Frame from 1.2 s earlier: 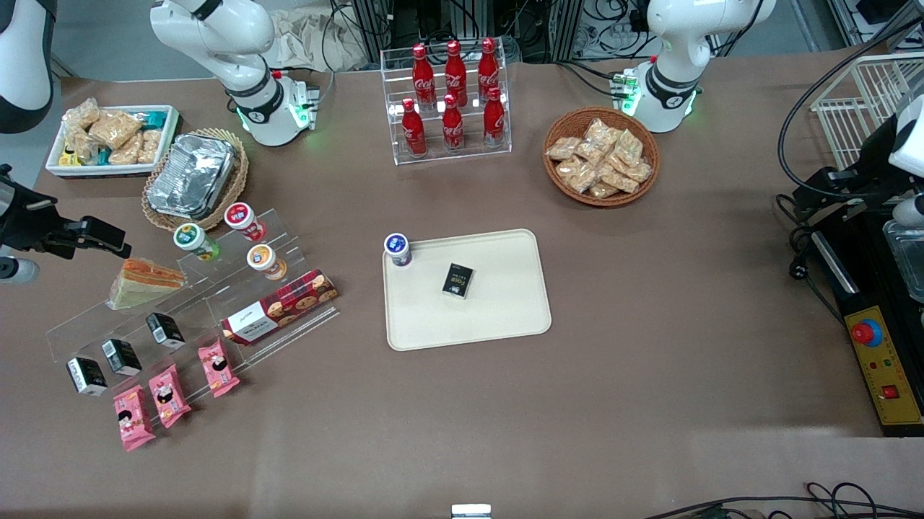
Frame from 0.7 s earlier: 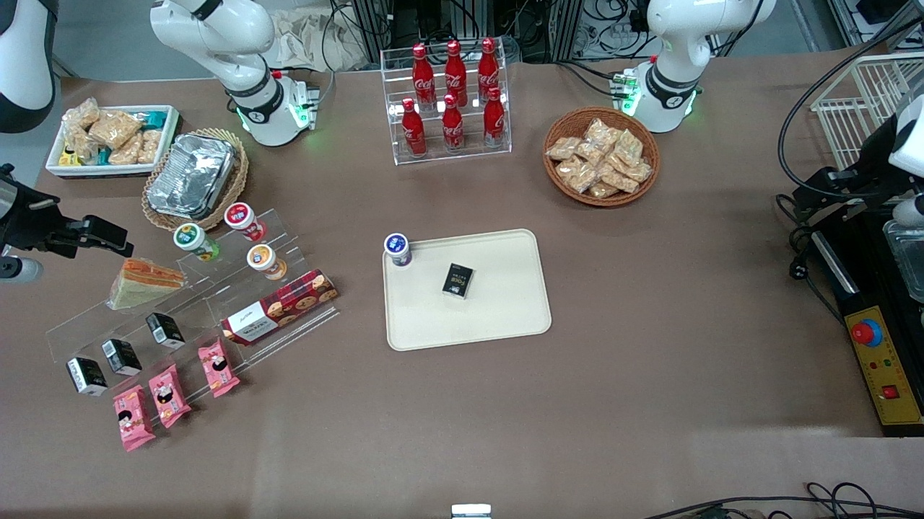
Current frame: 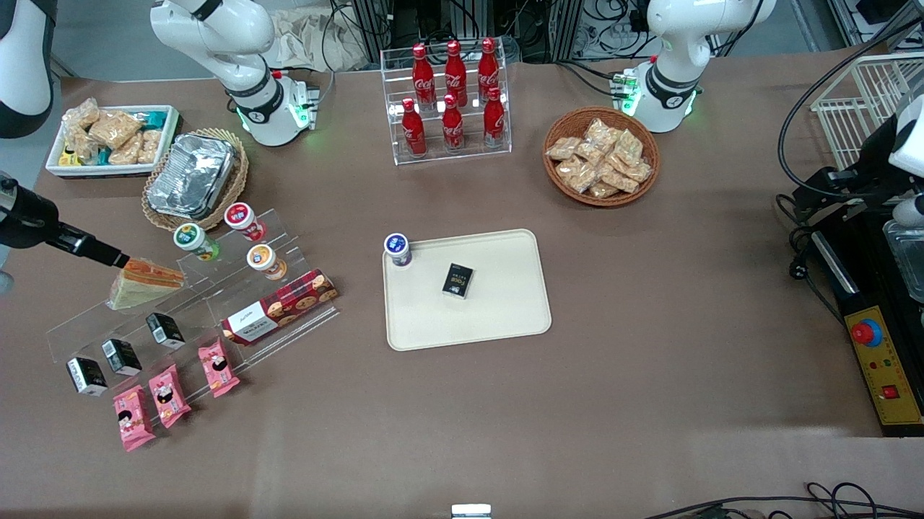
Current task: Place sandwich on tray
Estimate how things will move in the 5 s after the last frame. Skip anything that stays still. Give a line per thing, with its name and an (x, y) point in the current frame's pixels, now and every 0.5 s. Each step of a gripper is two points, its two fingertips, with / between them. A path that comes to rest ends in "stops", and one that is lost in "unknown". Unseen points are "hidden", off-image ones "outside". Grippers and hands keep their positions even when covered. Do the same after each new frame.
wrapped triangular sandwich: (143, 283) (143, 283) (143, 283) (143, 283) (143, 283) (143, 283) (145, 282) (133, 284) (113, 290) (130, 295) (220, 299)
gripper: (84, 243)/(125, 262) (99, 248)/(119, 287) (107, 272)/(109, 314) (124, 266)/(124, 307) (111, 261)/(108, 302) (132, 264)/(129, 303) (140, 274)/(137, 302) (138, 288)/(136, 301) (94, 297)/(97, 305) (119, 282)/(127, 285) (218, 274)/(229, 272)

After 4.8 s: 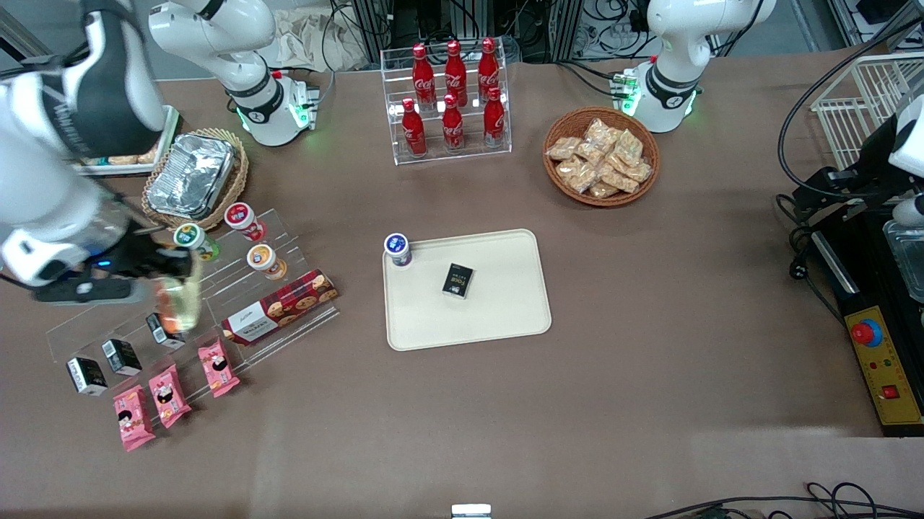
wrapped triangular sandwich: (176, 300) (308, 299) (389, 301) (466, 305) (464, 316) (462, 321) (456, 323) (448, 325) stops
gripper: (176, 280)/(186, 280) (291, 278)/(301, 273) (406, 269)/(412, 261) (461, 308)/(461, 300) (462, 321)/(461, 314) (459, 322)/(459, 315) (453, 334)/(454, 308) (436, 348)/(444, 312) (436, 340)/(448, 302) (371, 335)/(398, 297) (221, 313)/(258, 287)

